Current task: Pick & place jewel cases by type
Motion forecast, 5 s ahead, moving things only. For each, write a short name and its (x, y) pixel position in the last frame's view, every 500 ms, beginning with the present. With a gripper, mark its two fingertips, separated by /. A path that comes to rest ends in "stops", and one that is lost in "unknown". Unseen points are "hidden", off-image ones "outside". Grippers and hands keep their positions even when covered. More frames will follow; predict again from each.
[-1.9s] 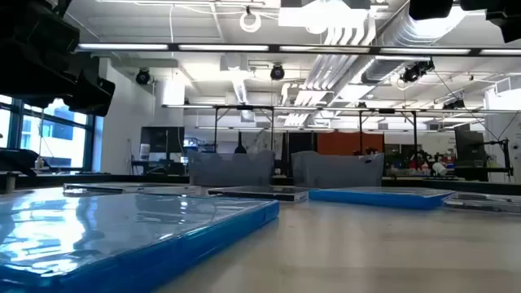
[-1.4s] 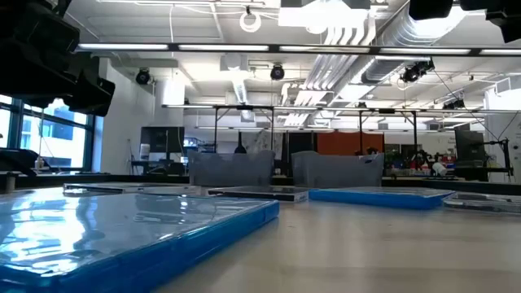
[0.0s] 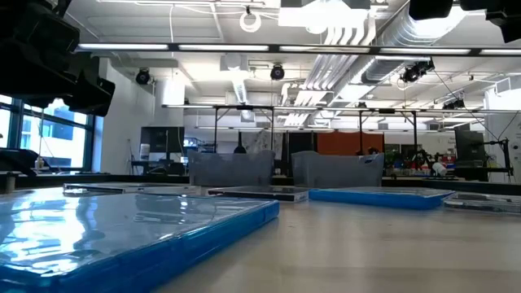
robot's left gripper: (106, 102)/(73, 92) (108, 100)/(75, 89) (107, 102)/(74, 91) (136, 110)/(123, 105) (140, 105)/(129, 103) (146, 94)/(145, 96) (143, 132)/(142, 133) (133, 151)/(130, 147) (129, 155)/(131, 147) (107, 172)/(115, 164) (110, 170)/(118, 163)
robot's right gripper: outside outside outside outside outside outside outside outside outside (251, 75)/(254, 76) (223, 96)/(225, 97)

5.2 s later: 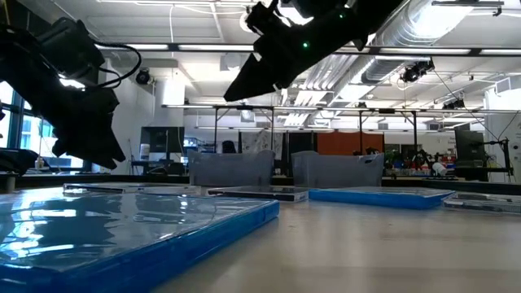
clear jewel case with black tray: (132, 189) (132, 189) (132, 189) (132, 189) (132, 189) (132, 189) (131, 188) (132, 178) (138, 168) (133, 174) (135, 171)
robot's left gripper: (114, 167)/(123, 160) (112, 169)/(124, 157) (110, 170)/(123, 158) (103, 175)/(116, 164) (101, 176)/(114, 166) (96, 191)/(112, 182) (113, 193)/(127, 180) (119, 165)/(133, 152) (126, 146)/(138, 132) (119, 165)/(133, 154) (126, 153)/(138, 142)
robot's right gripper: (223, 97)/(226, 97) (202, 129)/(213, 130) (171, 175)/(183, 172) (171, 181)/(185, 179) (171, 196)/(186, 194) (170, 198)/(185, 197) (172, 200)/(187, 199) (175, 203)/(190, 201) (178, 201)/(193, 198) stops

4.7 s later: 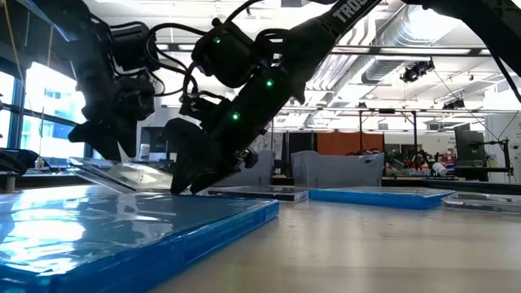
clear jewel case with black tray: (132, 177) (137, 168) (140, 165) (144, 164) (149, 162) (158, 160) (165, 158) (167, 158) (167, 159) (170, 161) (187, 156)
robot's left gripper: (119, 165)/(133, 155) (130, 148)/(142, 137) (135, 143)/(146, 132) (138, 141)/(147, 129) (140, 140)/(149, 127) (157, 130)/(165, 114) (167, 133)/(174, 118) (165, 137)/(171, 124) (165, 136)/(167, 132) (168, 136)/(169, 134) (185, 128)/(186, 127)
robot's right gripper: (178, 201)/(193, 198) (179, 202)/(194, 198) (179, 201)/(194, 197) (189, 208)/(205, 204) (187, 206)/(201, 201) (197, 192)/(210, 187) (194, 182)/(208, 177) (191, 179)/(205, 174) (192, 180)/(206, 175) (195, 164)/(207, 157) (242, 110)/(250, 99)

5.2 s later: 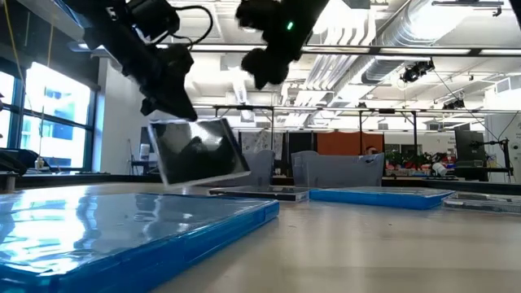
clear jewel case with black tray: (198, 151) (223, 123) (214, 142) (179, 161) (143, 180) (136, 184) stops
robot's left gripper: (196, 121)/(197, 119) (219, 92)/(220, 91) (220, 74)/(222, 75) (223, 76)/(223, 76) (202, 42)/(207, 42) (164, 33)/(170, 31) (140, 94)/(147, 91) (147, 95)/(153, 92) (157, 100)/(161, 96) (167, 96)/(171, 94) (171, 97)/(174, 95)
robot's right gripper: (259, 85)/(267, 75) (280, 50)/(290, 43) (279, 51)/(289, 44) (279, 63)/(288, 58) (237, 111)/(243, 103) (211, 124)/(220, 123) (185, 145)/(197, 146) (174, 155)/(186, 155) stops

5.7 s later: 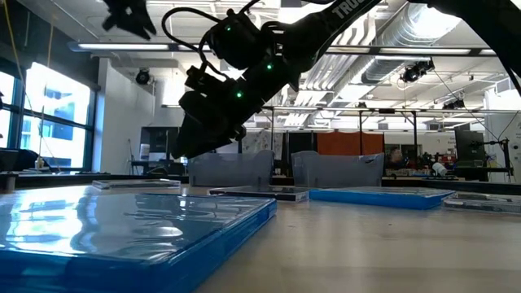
robot's left gripper: (151, 41)/(157, 36) (92, 27)/(94, 19) (90, 93)/(91, 91) (109, 99)/(109, 99) (127, 114)/(127, 114) (125, 114)/(126, 114) (126, 114)/(127, 113) (132, 109)/(133, 109) stops
robot's right gripper: (172, 155)/(182, 155) (172, 155)/(182, 154) (168, 149)/(179, 149) (162, 138)/(173, 139) (153, 126)/(163, 127) (138, 151)/(150, 150) (132, 152)/(143, 152) (135, 151)/(145, 151) (145, 178)/(155, 176) (139, 187)/(148, 181) (105, 132)/(115, 130)

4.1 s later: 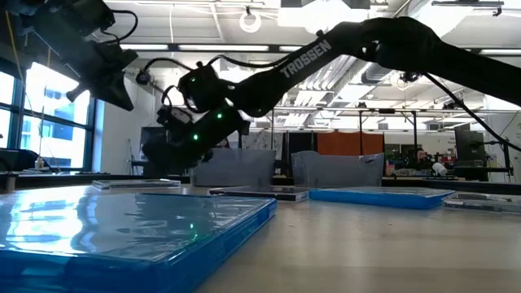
clear jewel case with black tray: (136, 184) (135, 184) (135, 184) (138, 184) (145, 186) (155, 188) (161, 189) stops
robot's left gripper: (132, 110)/(132, 109) (131, 110)/(132, 110) (132, 110)/(132, 109) (132, 110)/(133, 109) (130, 111)/(131, 111) (128, 125)/(129, 125) (132, 140)/(133, 139) (136, 140)/(141, 131) (127, 171)/(135, 159) (131, 180)/(139, 169) (133, 179)/(141, 168)
robot's right gripper: (146, 186)/(156, 182) (140, 187)/(148, 182) (106, 133)/(116, 131) (121, 187)/(131, 184) (122, 194)/(128, 194) (153, 170)/(155, 168) (170, 153)/(171, 151) (179, 161)/(180, 158) (183, 192)/(187, 189) (186, 192)/(192, 190) (187, 187)/(194, 185)

